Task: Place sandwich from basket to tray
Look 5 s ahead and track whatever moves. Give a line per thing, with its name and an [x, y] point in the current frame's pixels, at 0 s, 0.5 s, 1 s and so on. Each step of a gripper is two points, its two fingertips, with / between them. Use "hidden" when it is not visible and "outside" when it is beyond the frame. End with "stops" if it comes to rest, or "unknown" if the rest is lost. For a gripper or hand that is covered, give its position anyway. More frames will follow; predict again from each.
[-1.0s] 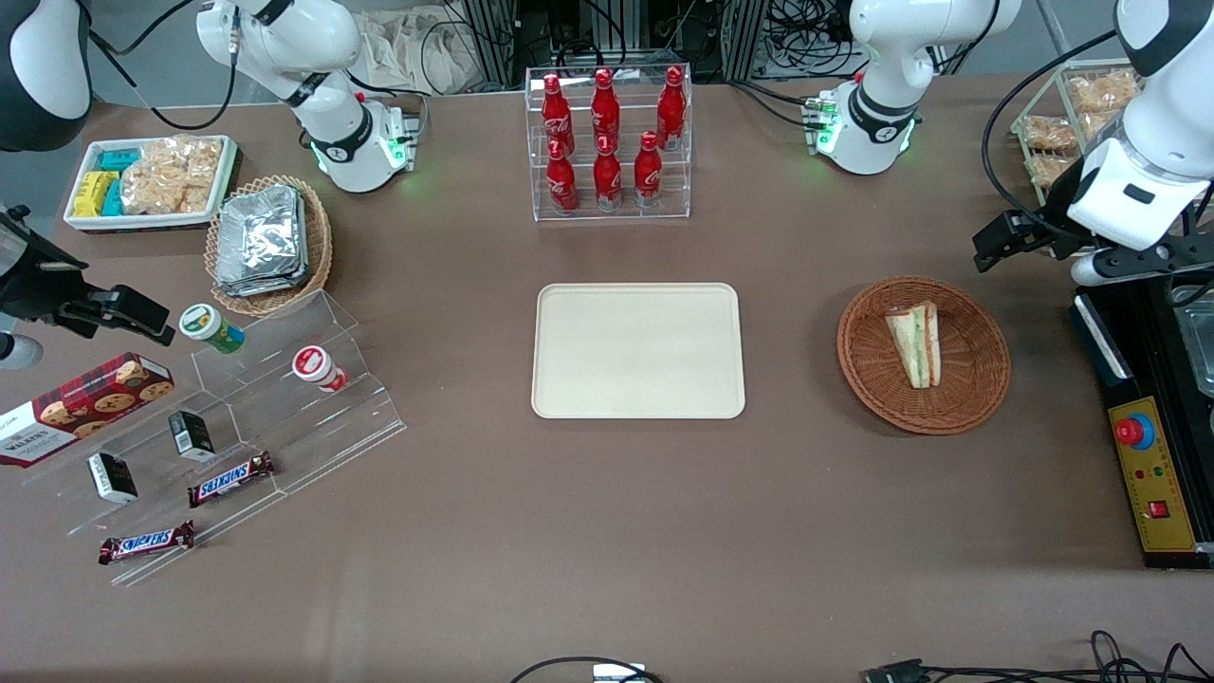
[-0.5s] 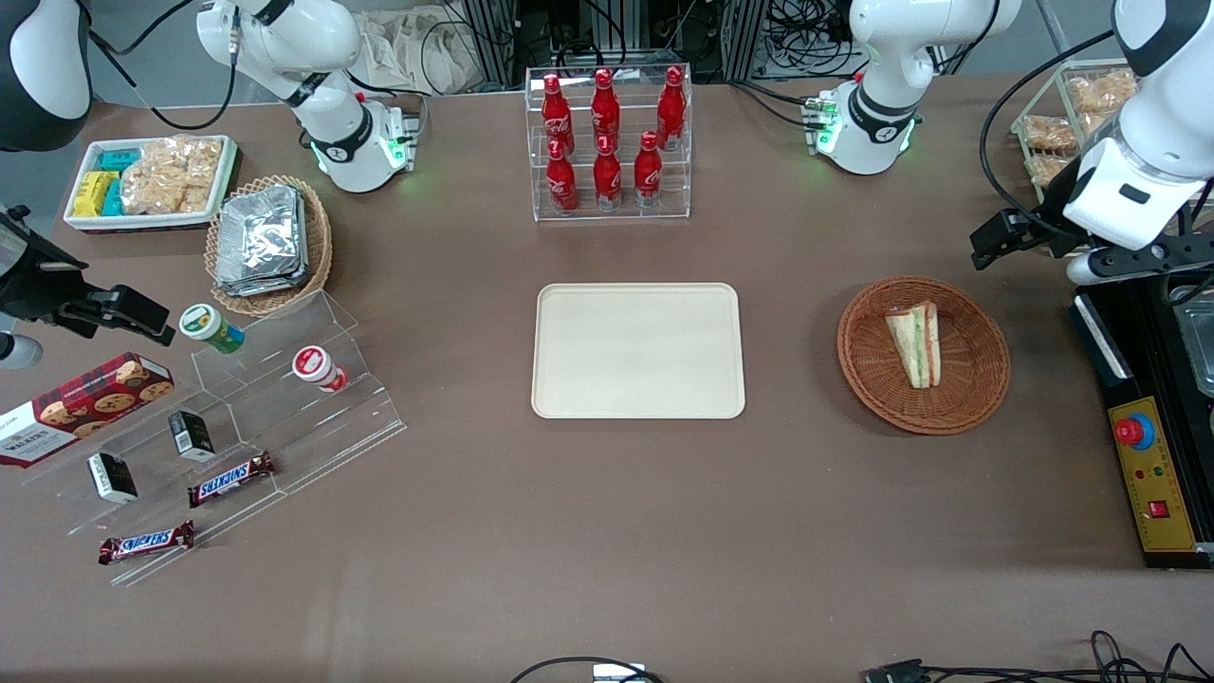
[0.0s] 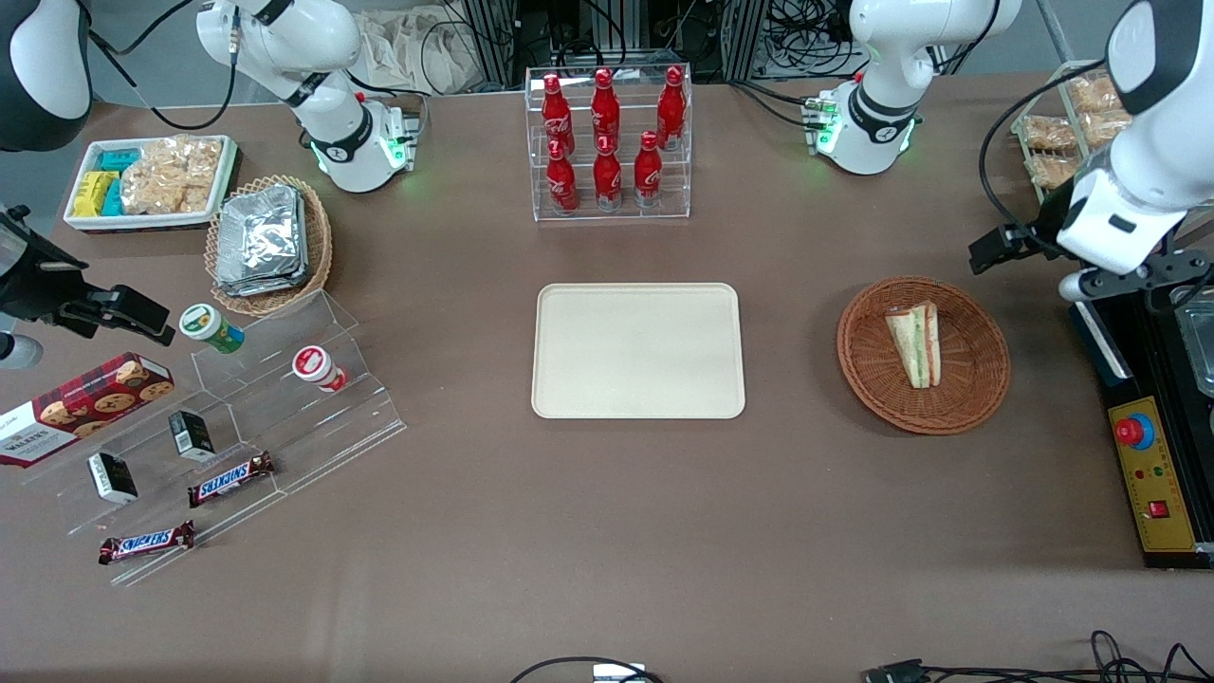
wrapped triangular sandwich: [916, 343] [916, 343] [916, 343] [916, 343] [928, 329] [939, 315] [1011, 254] hidden hidden hidden hidden
gripper: [976, 269]/[1042, 254] [931, 314]/[985, 300] [904, 334]/[952, 320] [889, 340]/[934, 327] [896, 339]/[923, 331] [929, 304]/[945, 300] [999, 239]/[1014, 236] [853, 255]/[867, 251] [706, 257]/[719, 255] [687, 302]/[699, 301] [700, 337]/[710, 336]

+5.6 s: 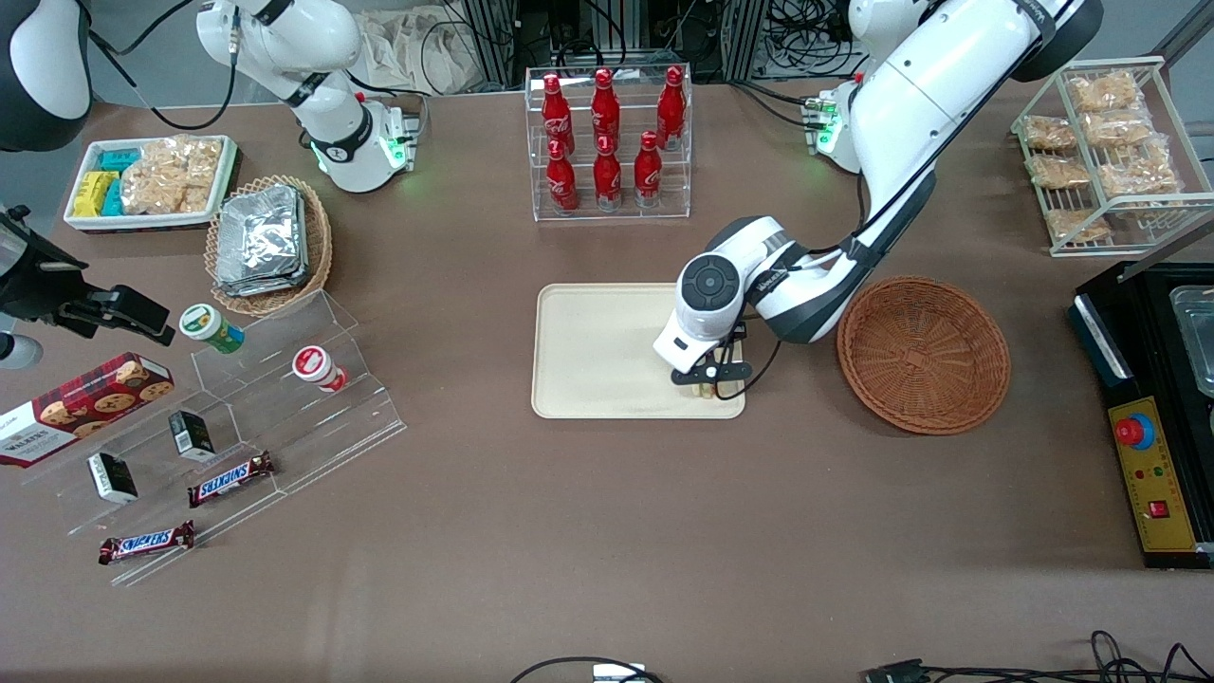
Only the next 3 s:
gripper: [698, 345]/[710, 344] [682, 347]/[727, 341] [690, 350]/[741, 341] [801, 308]/[866, 294] [976, 267]/[1046, 254] [987, 258]/[1058, 246] [988, 259]/[1059, 247]

